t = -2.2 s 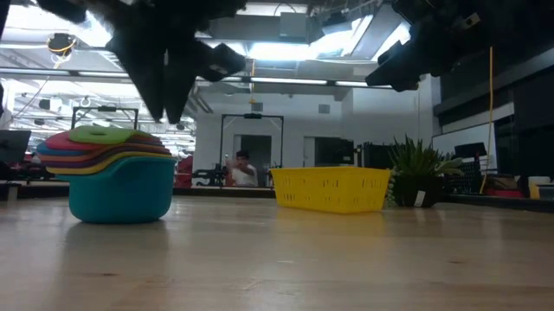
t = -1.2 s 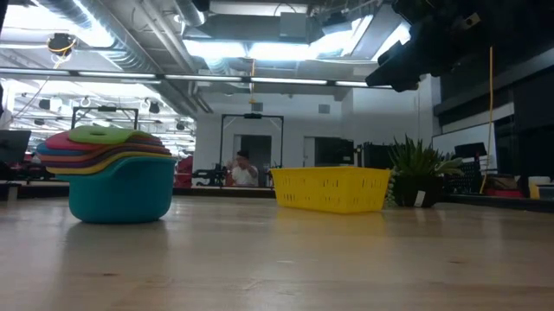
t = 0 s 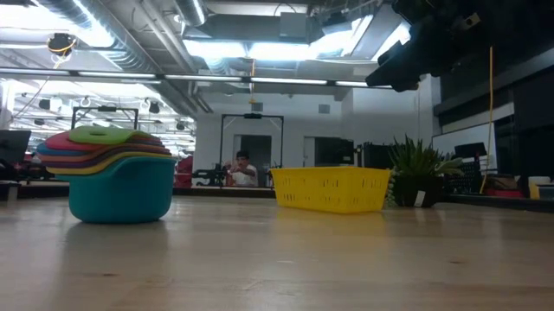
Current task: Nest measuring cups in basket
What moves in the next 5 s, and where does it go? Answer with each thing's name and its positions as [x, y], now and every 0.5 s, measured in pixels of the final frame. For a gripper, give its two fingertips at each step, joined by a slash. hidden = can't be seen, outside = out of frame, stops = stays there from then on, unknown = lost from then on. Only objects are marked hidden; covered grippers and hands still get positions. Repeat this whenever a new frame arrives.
robot's left gripper: outside outside [4, 48]/outside [3, 131]/[8, 71] [22, 144]/[27, 91] [52, 152]/[62, 92] [40, 150]/[53, 86] [41, 159]/[69, 87] [76, 192]/[106, 115] [114, 196]/[144, 120] [133, 201]/[163, 126]

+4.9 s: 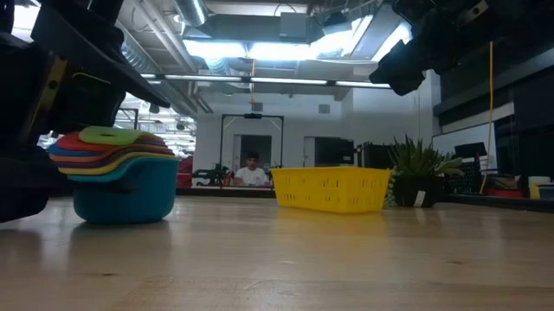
stack of colorful measuring cups: [119, 175] [121, 175] [124, 174] [127, 170] [130, 166] [167, 147] [235, 130] [277, 114] [295, 113] [304, 128] [313, 144]
green measuring cup: [117, 140] [119, 140] [121, 137] [127, 135] [133, 133] [171, 115] [237, 102] [278, 91] [296, 92] [306, 110] [317, 127]
robot's left gripper: [132, 201]/[163, 126] [133, 201]/[163, 126] [139, 192]/[166, 124] [141, 178]/[158, 128] [146, 164]/[154, 137] [174, 134]/[179, 112] [260, 120]/[263, 102] [281, 111]/[282, 96] [320, 83]/[320, 70] [318, 107]/[320, 94] [326, 132]/[327, 119]

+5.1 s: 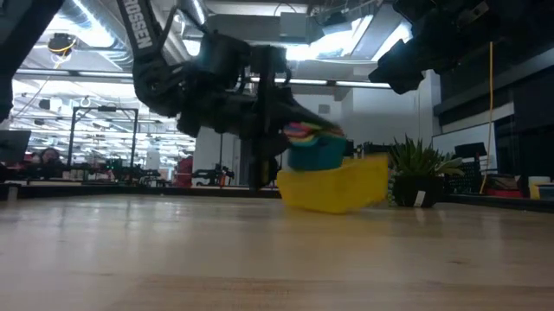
stack of colorful measuring cups: [315, 147] [315, 149] [315, 152] [314, 156] [313, 156] [310, 155] stops
green measuring cup: [319, 130] [318, 132] [325, 137] [345, 150] [359, 160] [361, 166] [360, 168] [355, 167] [351, 165] [348, 165] [345, 165]
yellow plastic basket: [333, 186] [329, 188] [327, 189] [326, 189] [326, 189] [321, 189] [318, 188] stops
robot's left gripper: [327, 136]/[328, 122] [326, 144]/[328, 128] [325, 146]/[328, 126] [320, 148]/[324, 121] [312, 146]/[316, 118] [299, 138]/[305, 110] [296, 135]/[302, 107] [290, 134]/[298, 108] [280, 144]/[291, 118] [270, 148]/[283, 122] [275, 148]/[286, 122]

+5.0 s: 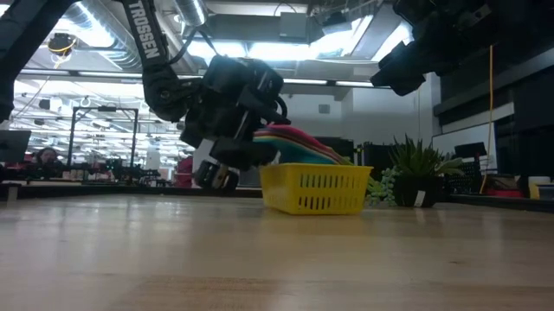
stack of colorful measuring cups: [306, 155] [305, 160] [304, 165] stops
robot's left gripper: [275, 148]/[286, 122] [264, 141]/[277, 113] [247, 129]/[261, 101] [250, 107]/[262, 79] [293, 49]/[291, 24] [239, 115]/[246, 103] [213, 142]/[220, 135] [234, 173]/[244, 168] [241, 171]/[251, 162] [245, 166]/[255, 154] [236, 173]/[247, 162]
robot's right gripper: [379, 77]/[372, 83] [379, 77]/[372, 83] [381, 79]/[373, 85] [387, 89]/[379, 94] [368, 87]/[364, 91] [348, 67]/[346, 72] [339, 110]/[339, 112] [345, 158]/[345, 158] [355, 172]/[352, 173] [360, 169]/[357, 172] [365, 172]/[361, 175]

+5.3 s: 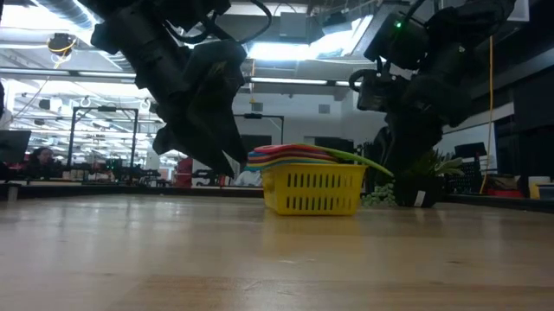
green measuring cup: [345, 160] [344, 156] [336, 155] [328, 152] [320, 150] [313, 149] stops
robot's left gripper: [232, 172]/[244, 161] [247, 160]/[260, 145] [253, 158]/[266, 144] [225, 182]/[239, 174] [253, 207]/[270, 194] [269, 195]/[285, 178] [269, 187]/[285, 169] [271, 83]/[281, 57] outside outside outside
robot's right gripper: [382, 183]/[378, 185] [375, 169]/[370, 172] [357, 136]/[351, 142] [383, 133]/[375, 139] [360, 155]/[354, 159] [329, 136]/[325, 142] [326, 118]/[321, 125] [349, 19]/[340, 32] outside outside outside

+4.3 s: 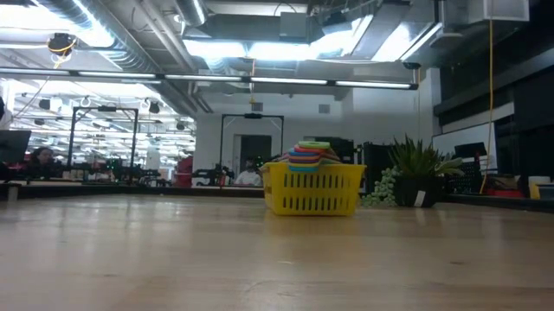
robot's left gripper: outside outside outside [125, 3]/outside [137, 37]/[122, 26] [136, 52]/[119, 42] stops
robot's right gripper: outside outside outside outside outside outside outside outside/[398, 2] outside outside outside

